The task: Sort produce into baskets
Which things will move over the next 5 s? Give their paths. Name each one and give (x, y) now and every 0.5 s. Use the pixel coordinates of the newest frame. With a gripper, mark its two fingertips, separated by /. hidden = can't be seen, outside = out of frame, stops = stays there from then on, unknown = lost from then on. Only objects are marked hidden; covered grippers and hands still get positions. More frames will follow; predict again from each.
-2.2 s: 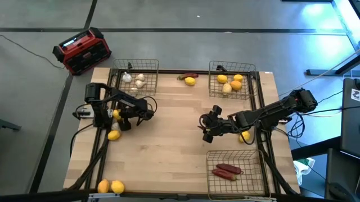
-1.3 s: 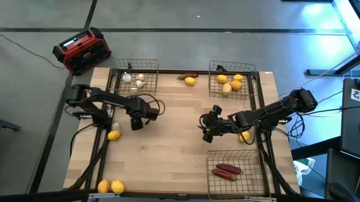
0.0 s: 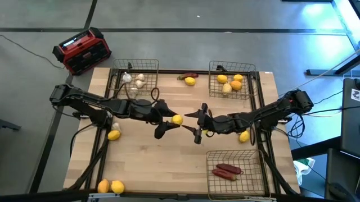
yellow lemon: (177, 120) (179, 119) (181, 118) (181, 118) (181, 117) (181, 117) (182, 115) (187, 111) (203, 95) (218, 80) (221, 79)
robot's left gripper: (179, 117)/(179, 126) (182, 117)/(183, 125) (183, 116)/(185, 123) (183, 116)/(185, 124) (182, 116)/(184, 124) (182, 113)/(185, 120) (179, 111)/(182, 121) (166, 106)/(171, 116) (171, 115)/(175, 126) stops
robot's right gripper: (182, 125)/(185, 115) (181, 124)/(185, 111) (178, 123)/(182, 111) (178, 124)/(181, 113) (178, 123)/(180, 114) (178, 122)/(180, 114) (178, 122)/(181, 113) (183, 116)/(186, 108) (202, 96)/(206, 89) (215, 86)/(220, 80) (222, 85)/(227, 82)

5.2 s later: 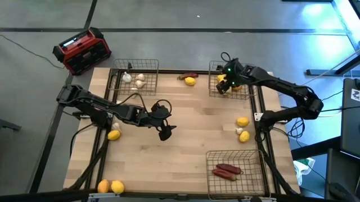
yellow lemon: (222, 79) (223, 80) (223, 80) (222, 80) (220, 82) (218, 84) stops
robot's right gripper: (221, 85)/(226, 82) (223, 83)/(229, 81) (224, 83)/(229, 81) (223, 83)/(231, 81) (226, 81)/(234, 77) (230, 98)/(238, 92) (234, 116)/(239, 107) (241, 124)/(246, 115) (241, 124)/(246, 116) (241, 126)/(246, 118) (243, 126)/(247, 119)

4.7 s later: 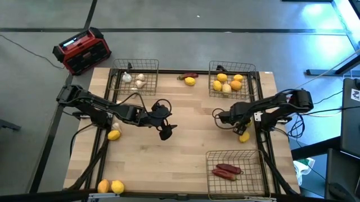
yellow lemon: (245, 122) hidden hidden hidden hidden hidden hidden hidden (241, 89) (242, 92) (241, 94)
robot's right gripper: (243, 127)/(248, 118) (243, 125)/(246, 119) (231, 122)/(234, 115) (216, 115)/(219, 108) (218, 103)/(221, 95) (231, 85)/(236, 79) (239, 82)/(245, 78) (239, 84)/(245, 81) (239, 91)/(245, 88) stops

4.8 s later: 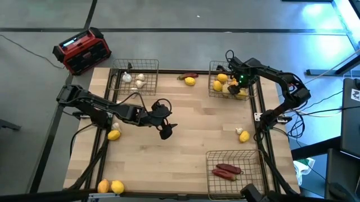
white garlic bulb: (239, 131) (239, 131) (239, 131) (239, 131) (239, 131) hidden hidden (223, 128) (202, 130) (193, 135) (189, 136)
robot's left gripper: (172, 114)/(177, 124) (172, 114)/(177, 125) (172, 114)/(177, 124) (172, 115)/(177, 126) (172, 115)/(177, 126) (172, 114)/(177, 125) (172, 114)/(177, 125) (174, 114)/(178, 126) (178, 120)/(181, 131) (186, 130)/(186, 141) (187, 132)/(186, 141)
robot's right gripper: (237, 93)/(246, 88) (238, 87)/(247, 81) (228, 99)/(235, 92) (228, 117)/(234, 108) (236, 127)/(243, 119) (237, 134)/(243, 126) (238, 134)/(242, 129) (223, 133)/(224, 130) (200, 132)/(200, 129) (191, 141)/(191, 137) (187, 140)/(187, 135)

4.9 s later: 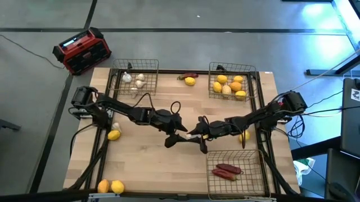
white garlic bulb: (189, 136) (189, 136) (189, 136) (188, 136) (187, 135) (177, 117) (159, 89) (143, 72) hidden hidden hidden
robot's left gripper: (187, 132)/(187, 141) (186, 133)/(186, 140) (187, 133)/(186, 138) (186, 135)/(186, 136) (187, 135)/(187, 136) (178, 125)/(178, 125) (156, 88)/(157, 89) (140, 72)/(140, 72) (140, 76)/(140, 77) (139, 78)/(140, 78) (138, 78)/(143, 80)
robot's right gripper: (187, 140)/(187, 136) (186, 138)/(187, 134) (187, 138)/(187, 134) (187, 139)/(187, 134) (186, 139)/(187, 133) (186, 137)/(187, 128) stops

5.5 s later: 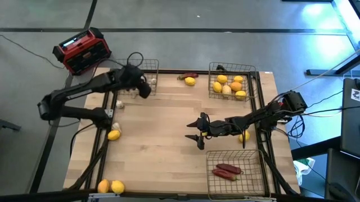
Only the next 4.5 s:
yellow lemon: (114, 135) (114, 135) (114, 135) (114, 135) (114, 137) (114, 139) (114, 142) (114, 144) (114, 146) (115, 147)
robot's left gripper: (145, 81)/(149, 84) (149, 102)/(152, 107) (144, 118)/(147, 123) (130, 126)/(133, 132) (120, 128)/(124, 133) (117, 130)/(121, 135) (117, 135)/(120, 141) (122, 135)/(124, 141) (119, 129)/(119, 136) (122, 129)/(120, 135)

